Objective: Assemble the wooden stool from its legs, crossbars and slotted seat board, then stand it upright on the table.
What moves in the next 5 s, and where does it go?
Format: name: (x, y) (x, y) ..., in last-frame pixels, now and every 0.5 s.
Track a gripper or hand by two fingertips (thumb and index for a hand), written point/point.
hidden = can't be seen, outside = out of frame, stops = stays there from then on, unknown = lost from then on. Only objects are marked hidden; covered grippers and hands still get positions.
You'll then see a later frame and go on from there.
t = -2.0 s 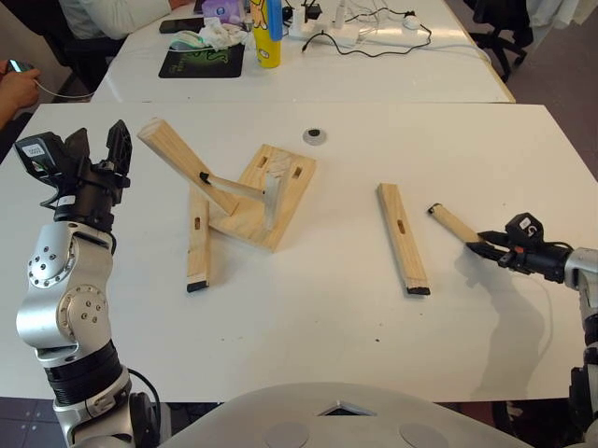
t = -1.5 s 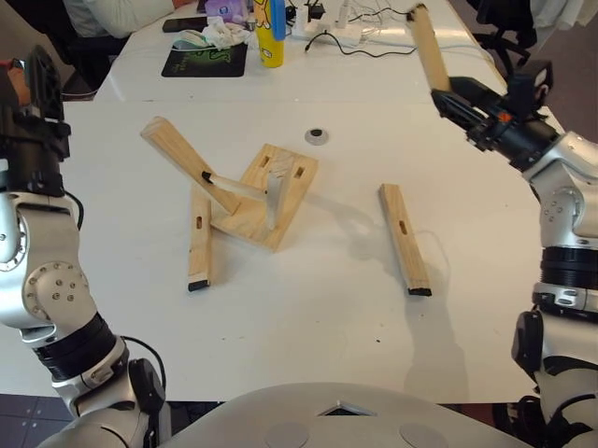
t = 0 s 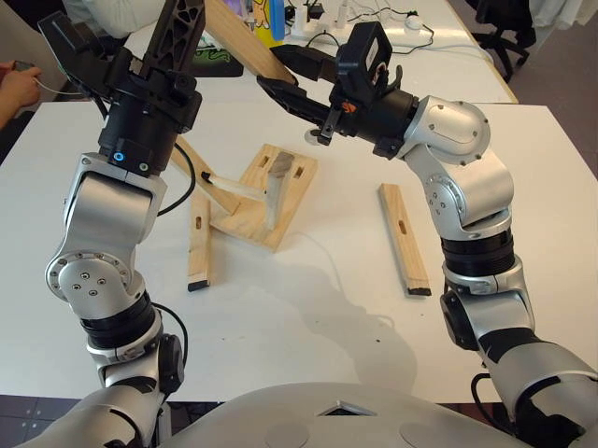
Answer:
short wooden crossbar: (237, 36) (235, 44) hidden hidden (159, 199) (164, 199) (171, 201) (179, 207) (192, 209) (181, 205) (184, 204)
left gripper: (178, 0)/(194, 0) (169, 0)/(185, 0) outside outside (129, 180)/(139, 178) (135, 181)/(145, 179) (144, 183)/(153, 182) (156, 186)/(166, 190) (180, 189)/(191, 196) (169, 206)/(184, 206) (171, 235)/(194, 235)
right gripper: (256, 77)/(270, 49) (254, 85)/(269, 49) (430, 0)/(458, 0) (426, 71)/(444, 70) (423, 143)/(431, 141) (420, 156)/(426, 154) (418, 155)/(423, 153) (418, 153)/(423, 151) (417, 152)/(422, 150) (416, 152)/(422, 150) (416, 157)/(421, 155)

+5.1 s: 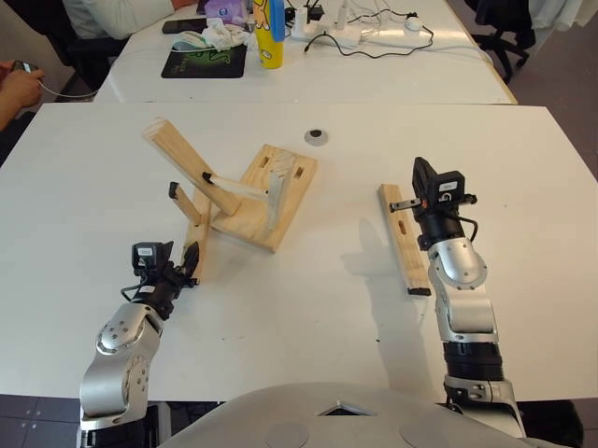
short wooden crossbar: (186, 203) (187, 204) (176, 202) (86, 146) hidden hidden hidden hidden hidden hidden hidden
slotted wooden leg: (196, 235) (194, 235) (191, 234) (119, 169) (97, 9) (261, 7) (308, 14) (345, 33) (355, 41) (371, 37) (396, 29)
left gripper: (172, 242)/(197, 242) (179, 251)/(204, 252) (175, 255)/(196, 255) (105, 207)/(136, 203) (73, 26)/(121, 20) (237, 27)/(280, 25) (274, 45)/(318, 48) (297, 74)/(338, 85) (303, 84)/(343, 98) (283, 71)/(319, 81) (251, 48)/(280, 55)
right gripper: (416, 159)/(421, 157) (417, 159)/(422, 157) (416, 159)/(421, 157) (420, 149)/(425, 147) (447, 54)/(455, 52) (366, 0)/(406, 0) (383, 0)/(425, 0) (373, 0)/(410, 0) (376, 0)/(406, 0) (398, 0)/(425, 0) (431, 0)/(455, 0)
human hand: (18, 70)/(43, 71) (17, 72)/(41, 71) (16, 67)/(29, 65) (16, 67)/(29, 65) (9, 89)/(17, 93) (17, 67)/(31, 64) stops

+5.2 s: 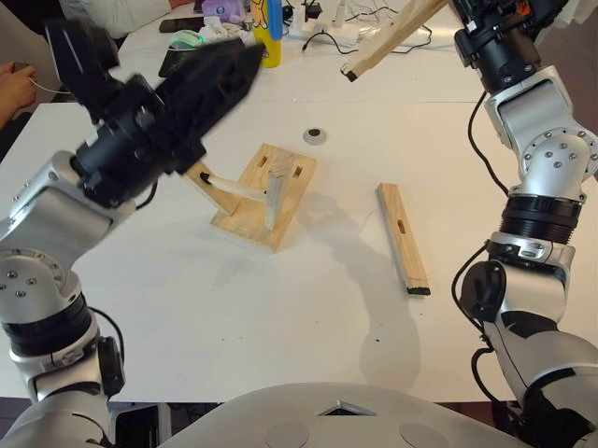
wooden seat board with two braced legs: (245, 188) (243, 183) (241, 179) (239, 175) (225, 170) (225, 170) (225, 170) (224, 170) (210, 164) (188, 153) (189, 148)
left gripper: (238, 39)/(264, 44) (231, 90)/(258, 95) (224, 141)/(252, 147) (217, 191)/(246, 198) (179, 177)/(206, 180) (67, 83)/(112, 78) (214, 18)/(260, 15) (293, 100)/(328, 99) (225, 169)/(254, 169) (166, 174)/(193, 176) (197, 176)/(224, 179)
human hand: (16, 69)/(34, 67) (17, 68)/(37, 70) (19, 68)/(41, 73) (21, 67)/(45, 76) (15, 72)/(41, 71) (14, 72)/(40, 70) (14, 72)/(38, 69) (14, 72)/(39, 70) stops

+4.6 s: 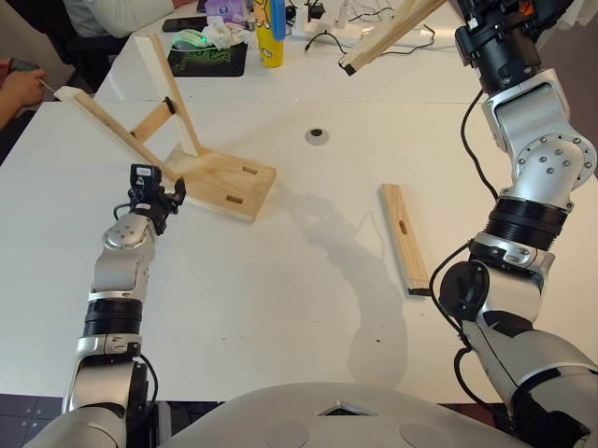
slotted wooden leg: (405, 25) (405, 25) (404, 26) (404, 27) (404, 27) (404, 27) (403, 27) (383, 38) (363, 49) (357, 63) (350, 78)
wooden seat board with two braced legs: (184, 151) (190, 147) (192, 146) (192, 146) (192, 146) (192, 146) (192, 146) (196, 180) (200, 215) stops
left gripper: (154, 175)/(181, 177) (208, 177)/(235, 180) (235, 172)/(258, 178) (234, 185)/(254, 197) (245, 172)/(262, 186) (258, 175)/(271, 202) (253, 189)/(265, 214) (238, 239)/(237, 267) (222, 289)/(209, 321) (205, 272)/(197, 301) (188, 254)/(186, 281)
right gripper: (445, 0)/(468, 0) (445, 0)/(468, 0) (442, 0)/(465, 0) (442, 0)/(465, 0) (442, 0)/(465, 0) (442, 0)/(465, 0) (440, 0)/(463, 0) (414, 0)/(436, 0) (388, 0)/(408, 0) (365, 33)/(380, 27) (342, 65)/(351, 54)

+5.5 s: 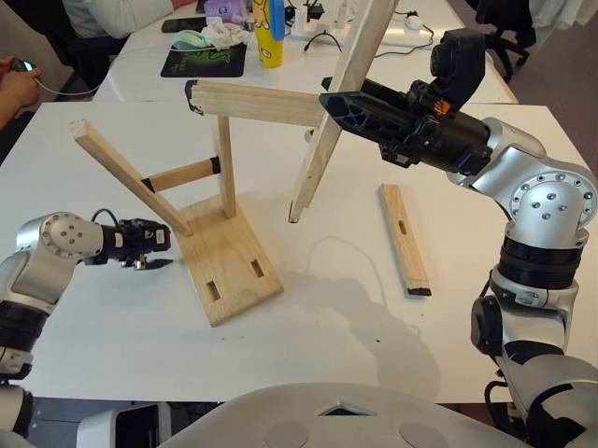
short wooden crossbar: (255, 103) (278, 167) (283, 210) (274, 221) (295, 231) (302, 232) (293, 235) (290, 234) (296, 219) (327, 202) (333, 199)
slotted wooden leg: (344, 93) (343, 152) (335, 192) (330, 207) (361, 227) (369, 231) (355, 228) (352, 230) (356, 219) (386, 194) (392, 190)
wooden seat board with two braced legs: (198, 219) (262, 208) (301, 201) (302, 201) (302, 201) (297, 203) (308, 198) (308, 198) (318, 189) (331, 171) (334, 168)
left gripper: (170, 237)/(174, 260) (228, 210)/(230, 232) (259, 194)/(260, 217) (249, 194)/(251, 217) (243, 187)/(257, 211) (193, 162)/(224, 167) (191, 188)/(210, 179) (172, 195)/(205, 196) (182, 192)/(217, 204) (180, 188)/(215, 200) (173, 192)/(209, 203)
right gripper: (319, 98)/(322, 81) (322, 164)/(326, 144) (316, 210)/(321, 187) (308, 229)/(314, 202) (335, 252)/(339, 222) (344, 254)/(345, 226) (334, 253)/(335, 226) (329, 254)/(332, 226) (330, 241)/(339, 216) (367, 217)/(385, 193) (407, 225)/(426, 208)

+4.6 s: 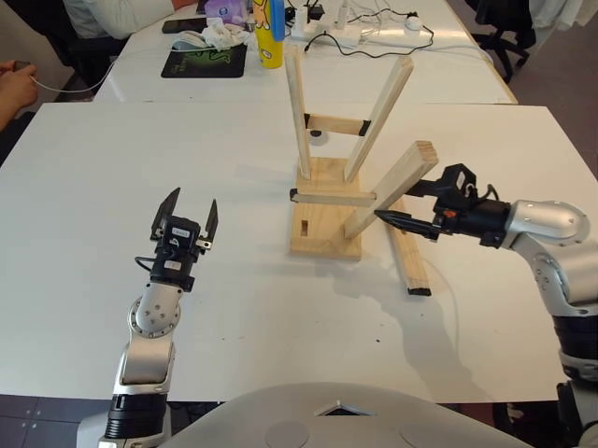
slotted wooden leg: (404, 239) (404, 239) (404, 239) (401, 239) (398, 238) (382, 213) (347, 150) (312, 88) (285, 55) (275, 64) (275, 69)
left gripper: (179, 188)/(215, 199) (171, 193)/(207, 203) (169, 196)/(206, 205) (171, 195)/(208, 204) (173, 193)/(210, 203) (179, 167)/(214, 176) (192, 103)/(222, 108) (205, 38)/(231, 41) (197, 0)/(219, 0) (172, 0)/(192, 0) (171, 0)/(190, 0)
right gripper: (374, 212)/(394, 189) (416, 229)/(435, 213) (398, 241)/(420, 232) (394, 246)/(417, 238) (391, 251)/(414, 243) (377, 233)/(401, 221) (349, 180)/(373, 157) (321, 127)/(346, 93) (303, 102)/(326, 60) (301, 113)/(322, 69) (302, 117)/(322, 74)

